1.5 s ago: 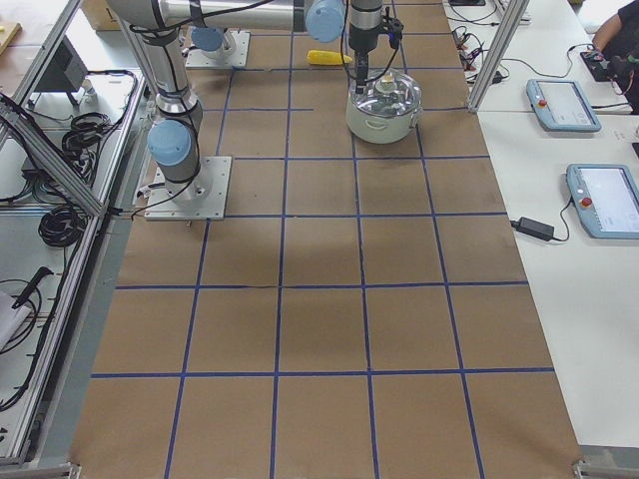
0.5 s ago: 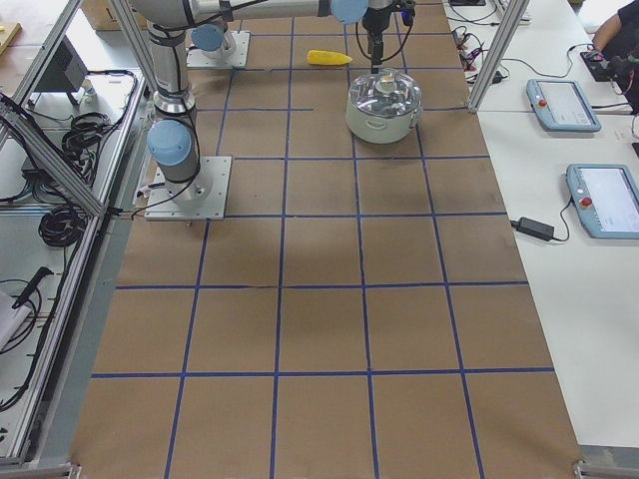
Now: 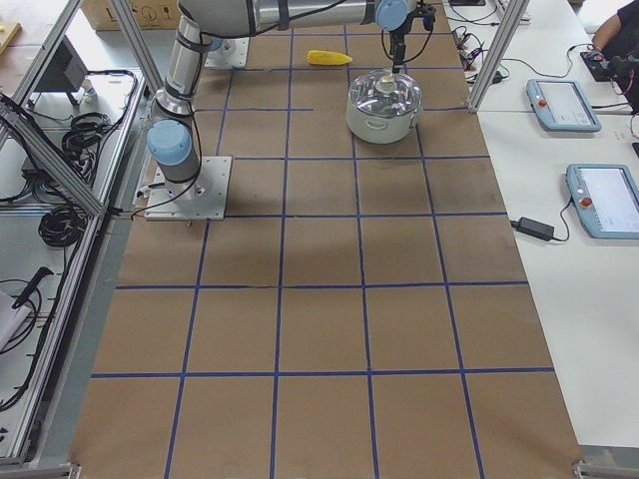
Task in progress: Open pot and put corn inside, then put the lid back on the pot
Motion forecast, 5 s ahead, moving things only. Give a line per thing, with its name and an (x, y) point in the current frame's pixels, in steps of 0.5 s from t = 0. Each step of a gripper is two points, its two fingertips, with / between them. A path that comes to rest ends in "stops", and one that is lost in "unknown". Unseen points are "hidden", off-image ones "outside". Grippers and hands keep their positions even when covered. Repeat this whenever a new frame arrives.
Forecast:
glass pot lid: (384, 93) (384, 93) (384, 93) (384, 93) (384, 93) (385, 92) (386, 89) (383, 86) (379, 81) (374, 78) (365, 87)
robot's left gripper: outside outside outside outside outside outside outside outside outside (329, 17)/(329, 29) (327, 41)/(326, 53)
robot's right gripper: (393, 55)/(395, 72) (395, 67)/(397, 83) (393, 69)/(395, 85) (391, 71)/(393, 87) (390, 73)/(392, 88) (389, 78)/(391, 88) (391, 77)/(392, 86) (392, 71)/(393, 80) (388, 63)/(389, 72) (382, 61)/(382, 71) (374, 67)/(373, 77)

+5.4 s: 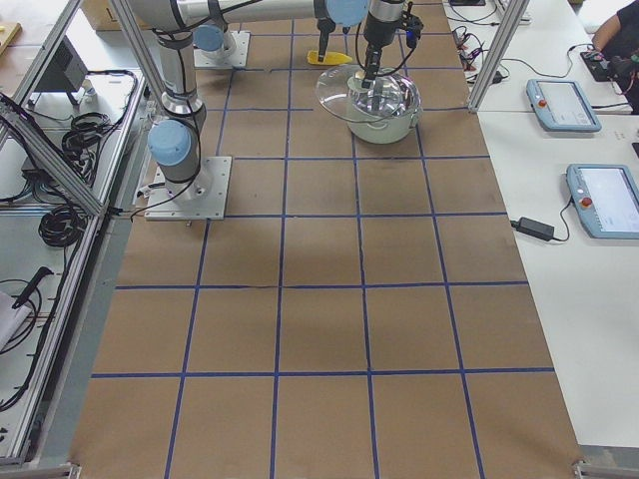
yellow corn cob: (329, 58) (332, 55) (335, 52) (340, 48) (353, 42) (367, 45) (383, 68) (392, 84) (390, 90) (387, 95) (384, 99)
robot's left gripper: (323, 48)/(322, 60) (326, 52)/(325, 64) (327, 56)/(327, 62) (337, 45)/(337, 51) (353, 34)/(353, 39) (367, 45)/(369, 48) (384, 74)/(386, 78) (386, 87)/(387, 91) (385, 89)/(388, 95) (385, 74)/(391, 88) (388, 40)/(392, 53)

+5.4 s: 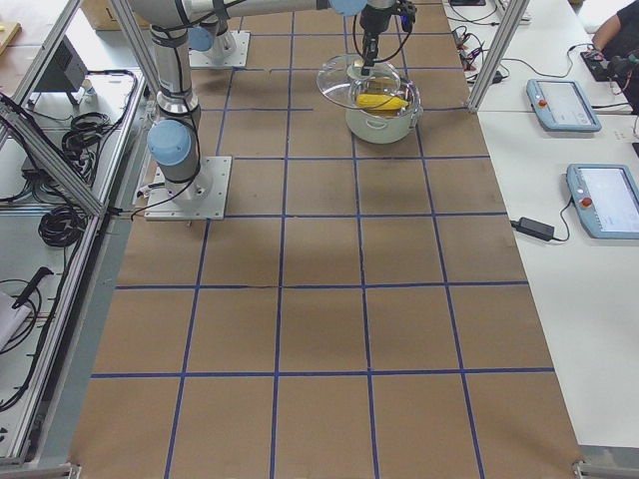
glass pot lid: (358, 82) (373, 75) (381, 78) (385, 85) (386, 89) stops
robot's left gripper: (381, 4)/(382, 17) outside stops
robot's right gripper: (365, 65)/(365, 75) (378, 58)/(380, 68) (389, 63)/(391, 72) (391, 73)/(394, 81) stops

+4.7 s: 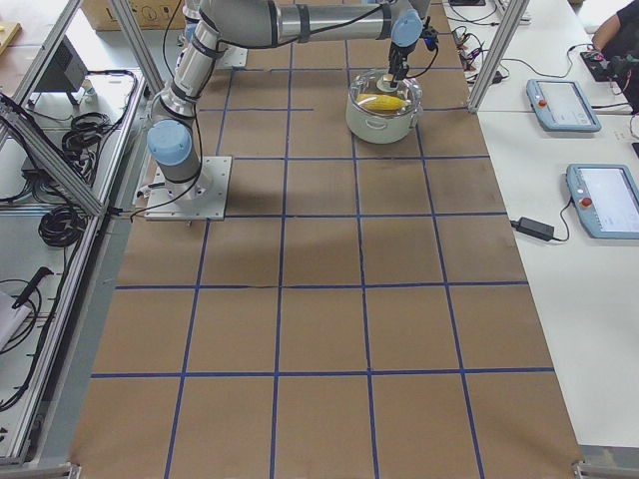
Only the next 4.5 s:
robot's right gripper: (390, 78)/(393, 87) (390, 78)/(393, 86) (389, 78)/(392, 86) (389, 78)/(392, 87) (389, 78)/(392, 87) (391, 75)/(395, 87) (395, 58)/(401, 75) (391, 50)/(396, 69) (365, 64)/(367, 84) (358, 67)/(360, 87)

